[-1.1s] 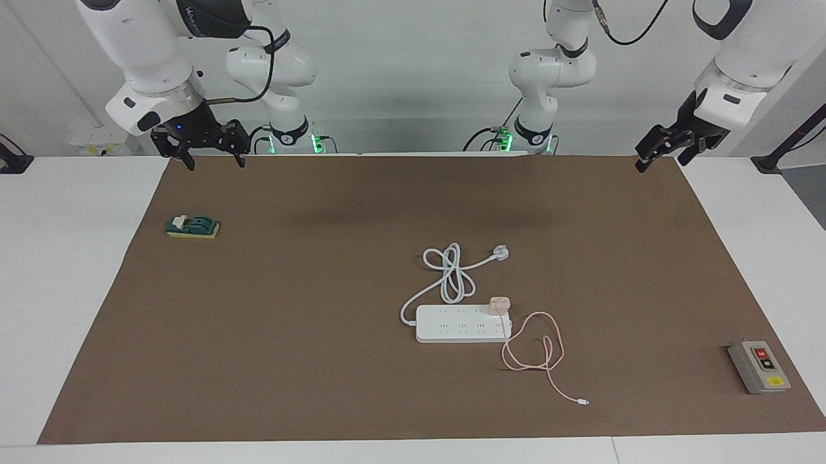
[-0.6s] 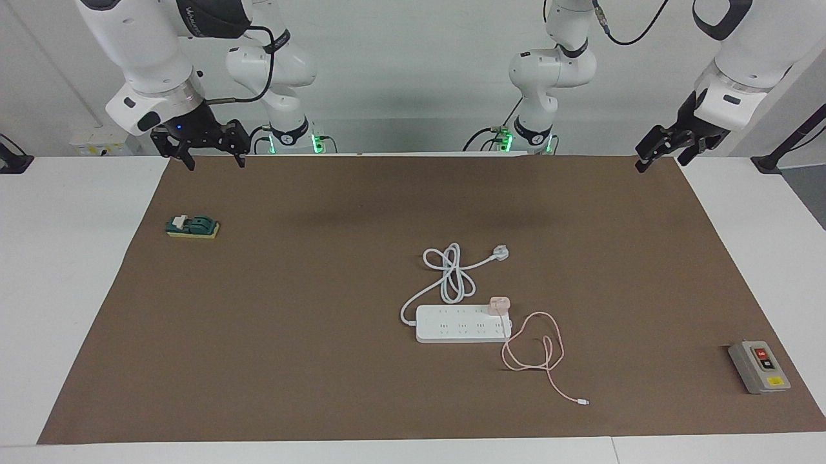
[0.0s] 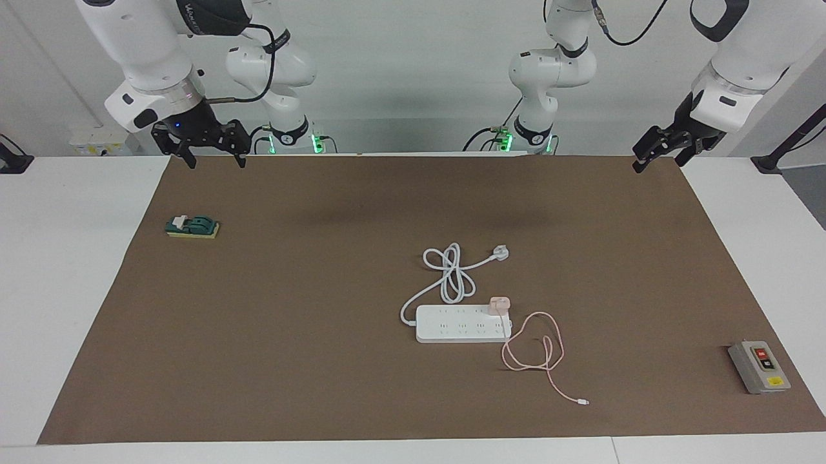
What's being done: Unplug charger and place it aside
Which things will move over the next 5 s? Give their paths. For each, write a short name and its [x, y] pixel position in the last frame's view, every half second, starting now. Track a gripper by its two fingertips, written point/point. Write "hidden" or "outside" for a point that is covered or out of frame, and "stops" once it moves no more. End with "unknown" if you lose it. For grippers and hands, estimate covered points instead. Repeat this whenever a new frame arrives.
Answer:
pink charger with cable: [499, 305] [499, 305] [499, 305] [499, 305] [499, 305] [499, 305] [499, 305] [499, 305] [499, 304] [523, 295] [593, 270]
robot's left gripper: [640, 168]/[679, 162] [643, 168]/[681, 161] [611, 221]/[638, 201] [570, 295]/[573, 259] [538, 324]/[528, 288] [508, 319]/[501, 286] [505, 320]/[497, 289] [497, 313]/[495, 303] [497, 313]/[495, 303] [520, 309]/[517, 299] [593, 274]/[591, 263]
robot's right gripper: [196, 165]/[242, 164] [282, 188]/[311, 202] [370, 225]/[384, 251] [423, 273]/[423, 307] [431, 300]/[432, 334] [432, 308]/[435, 342] stops

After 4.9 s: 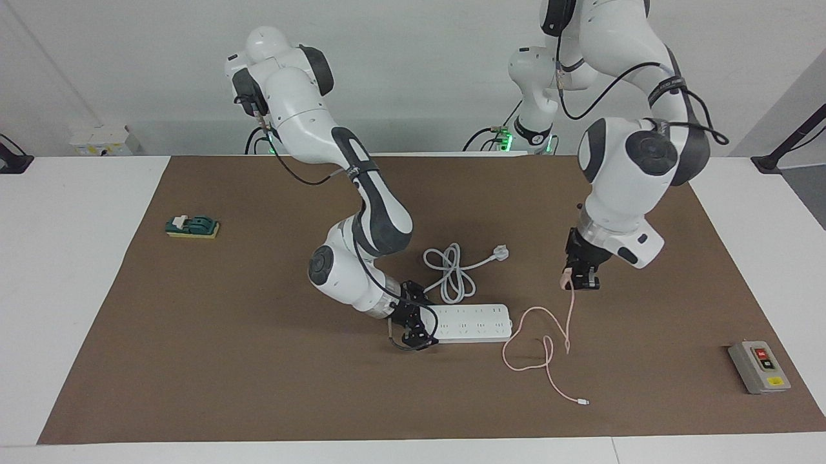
pink charger with cable: [570, 278] [649, 249] [682, 243] [661, 258] [605, 289] stops
robot's left gripper: [571, 287]/[569, 276] [653, 255]/[653, 245] [686, 246]/[689, 237] [652, 257]/[661, 253] [644, 255]/[672, 241] [644, 207]/[678, 194] [644, 173]/[683, 167] [638, 175]/[679, 171] [633, 177]/[675, 174] [629, 181]/[670, 178] [628, 183]/[669, 180]
robot's right gripper: [432, 310]/[435, 342] [422, 306]/[424, 341] [368, 261]/[379, 295] [251, 201]/[291, 210] [193, 170]/[241, 167] [198, 166]/[245, 163] stops

